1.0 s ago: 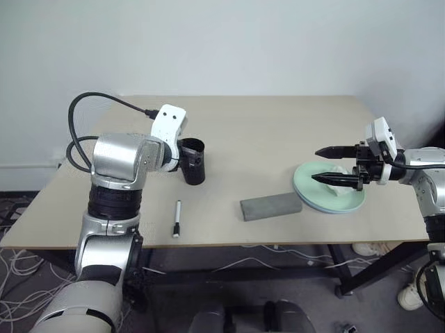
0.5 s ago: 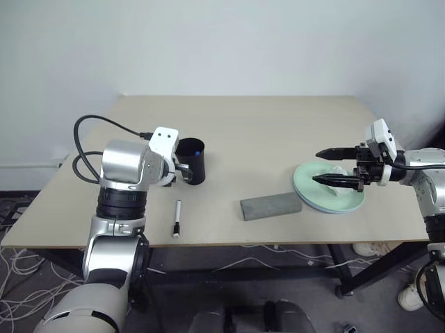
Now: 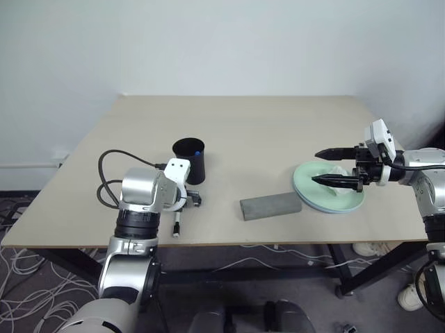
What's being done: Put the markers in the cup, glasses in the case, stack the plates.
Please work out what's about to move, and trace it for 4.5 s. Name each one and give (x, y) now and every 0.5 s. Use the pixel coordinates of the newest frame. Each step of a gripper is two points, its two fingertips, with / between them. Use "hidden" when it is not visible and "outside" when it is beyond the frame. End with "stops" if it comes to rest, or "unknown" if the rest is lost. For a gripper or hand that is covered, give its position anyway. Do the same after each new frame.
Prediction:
white marker with black cap: (177, 219) (177, 219) (176, 221) (220, 172) (205, 122) (185, 123) (185, 129) (191, 137) (191, 150) (191, 161)
left gripper: (165, 207)/(191, 208) (170, 209)/(186, 210) (177, 210)/(181, 211) (226, 151)/(231, 152) (205, 93)/(209, 94) (181, 92)/(186, 93) (181, 98)/(186, 99) (186, 101)/(196, 103) (182, 101)/(202, 107) (175, 103)/(202, 115)

